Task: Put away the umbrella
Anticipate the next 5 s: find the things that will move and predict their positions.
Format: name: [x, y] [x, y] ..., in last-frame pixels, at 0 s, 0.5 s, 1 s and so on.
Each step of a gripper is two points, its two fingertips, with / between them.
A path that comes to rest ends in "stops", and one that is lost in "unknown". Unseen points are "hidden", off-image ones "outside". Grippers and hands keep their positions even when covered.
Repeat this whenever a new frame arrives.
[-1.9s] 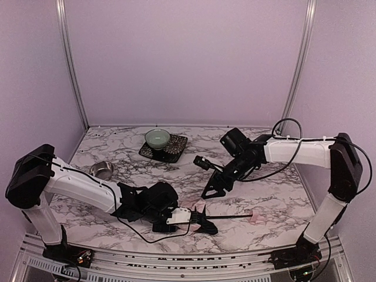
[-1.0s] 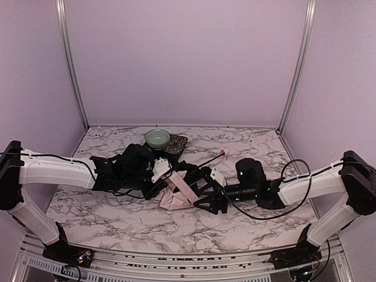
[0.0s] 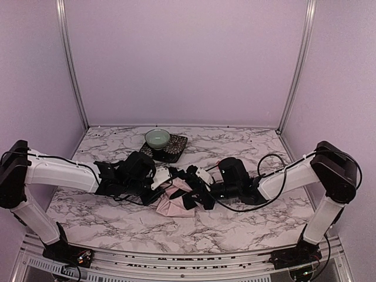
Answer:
pink and black folding umbrella: [186, 190] [183, 184] [181, 175] [180, 158] [195, 172] [202, 189] [208, 207] [212, 219] [213, 220] [211, 216] [208, 215]
robot's left gripper: [162, 189]/[163, 191] [165, 186]/[166, 188] [156, 179]/[158, 181] [157, 160]/[158, 162] [164, 186]/[164, 189] [172, 196]/[172, 200] [170, 210]/[170, 213] [183, 224]/[182, 226] [183, 223]/[183, 224] stops
robot's right gripper: [186, 196]/[186, 196] [191, 199]/[191, 198] [187, 211]/[187, 211] [177, 199]/[177, 199] [178, 188]/[178, 187] [181, 183]/[181, 183] [175, 186]/[175, 186] [198, 183]/[201, 181] [220, 148]/[226, 146] [197, 225]/[198, 211] [198, 230]/[197, 210]

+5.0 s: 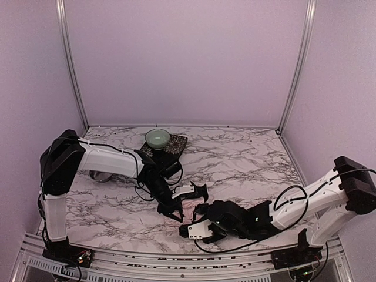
pink and black folding umbrella: [208, 214] [208, 214] [205, 212] [201, 210] [198, 210] [199, 211] [201, 213] [206, 211] [207, 210] [207, 212] [205, 213]
robot's left gripper: [182, 221]/[182, 222] [182, 222]/[182, 222] [177, 221]/[178, 222] [172, 207]/[174, 215] [158, 191]/[160, 205] [170, 209]/[164, 236] [175, 211]/[173, 223] [182, 212]/[182, 217] [185, 212]/[185, 216] [185, 216]/[185, 219] [183, 216]/[183, 220]
robot's right gripper: [199, 229]/[197, 210] [199, 224]/[197, 200] [192, 220]/[192, 209] [190, 219]/[190, 213] [187, 221]/[186, 216] [184, 224]/[183, 221] [187, 222]/[186, 218] [203, 209]/[205, 196] [209, 222]/[210, 196] [202, 233]/[201, 206] [196, 223]/[196, 213]

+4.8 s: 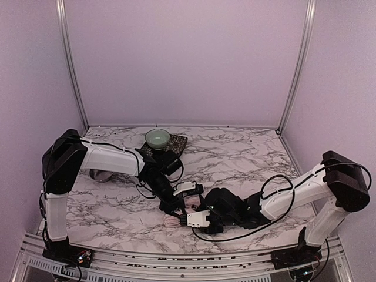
pink and black folding umbrella: [206, 213] [203, 213] [202, 214] [201, 214] [201, 214] [202, 214] [203, 214] [204, 213] [206, 212] [205, 194] [198, 177]
robot's left gripper: [184, 218]/[184, 221] [168, 201]/[172, 214] [159, 203]/[159, 221] [171, 206]/[167, 231] [171, 201]/[167, 224] [170, 211]/[170, 216] [172, 206]/[170, 223] [171, 203]/[171, 218] [174, 209]/[174, 214] [178, 201]/[179, 207] [173, 189]/[177, 192]
robot's right gripper: [197, 224]/[197, 211] [194, 223]/[193, 213] [189, 223]/[188, 215] [187, 223]/[186, 216] [187, 222]/[186, 216] [188, 219]/[188, 213] [189, 218]/[190, 211] [190, 217]/[190, 210] [191, 216]/[191, 210] [204, 202]/[208, 189] [197, 199]/[201, 194]

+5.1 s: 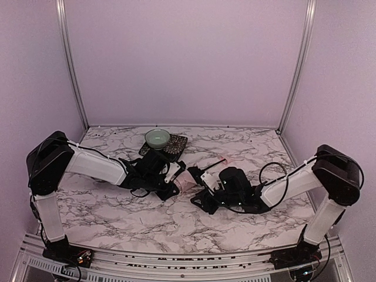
pink and black folding umbrella: [197, 175] [195, 173] [194, 172] [194, 172] [194, 173] [193, 178] [192, 175] [191, 172] [190, 169] [188, 167] [178, 155]
robot's left gripper: [174, 188]/[177, 192] [175, 187]/[179, 190] [175, 186]/[179, 189] [175, 185]/[179, 188] [172, 183]/[176, 186] [169, 186]/[173, 190] [166, 179]/[170, 184] [167, 178]/[171, 183] [167, 179]/[171, 184] [164, 176]/[168, 181] [158, 166]/[163, 169]
robot's right gripper: [192, 200]/[197, 195] [183, 190]/[186, 188] [183, 188]/[185, 187] [195, 182]/[195, 182] [190, 193]/[190, 193] [190, 197]/[190, 197] [187, 192]/[190, 188] [183, 194]/[188, 188] [176, 192]/[182, 186] [177, 193]/[177, 193] [186, 199]/[186, 199]

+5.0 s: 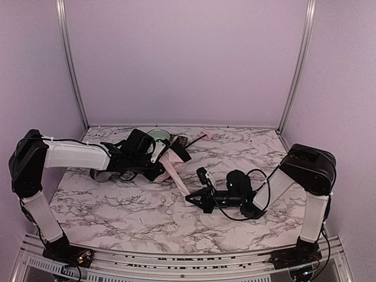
pink and black folding umbrella: [177, 155] [194, 143] [206, 152] [214, 166] [222, 179] [223, 199] [222, 223] [220, 227] [216, 236] stops
robot's left gripper: [158, 166]/[163, 169] [167, 155]/[170, 160] [169, 178]/[167, 187] [170, 192]/[168, 201] [181, 186]/[180, 194] [184, 201]/[182, 209] [183, 219]/[181, 225] [184, 223]/[181, 228] [178, 228]/[176, 233] [181, 227]/[179, 232] [184, 226]/[181, 231]
robot's right gripper: [186, 199]/[186, 199] [191, 174]/[191, 174] [194, 156]/[194, 156] [199, 163]/[199, 163] [195, 155]/[195, 154] [196, 179]/[196, 178] [191, 201]/[191, 201] [188, 216]/[188, 216] [180, 225]/[180, 225] [187, 220]/[187, 220] [189, 223]/[189, 223]

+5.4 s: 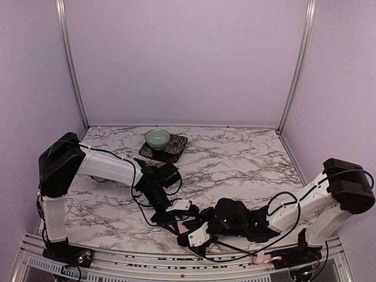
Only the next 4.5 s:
pink and black folding umbrella: [217, 237] [218, 234] [221, 229] [219, 227] [219, 227] stops
robot's left gripper: [181, 228]/[178, 232] [180, 227]/[177, 232] [185, 218]/[183, 224] [185, 220]/[183, 226] [186, 220]/[183, 226] [188, 217]/[186, 224] [189, 217]/[187, 223] [189, 217]/[187, 223] [190, 217]/[188, 223] [185, 217]/[183, 223]
robot's right gripper: [183, 226]/[182, 226] [179, 233]/[178, 231] [182, 241]/[181, 237] [219, 183]/[231, 163] [208, 177]/[217, 170] [202, 212]/[204, 210] [204, 213]/[204, 212] [208, 208]/[217, 201] [206, 227]/[213, 218] [202, 225]/[204, 221]

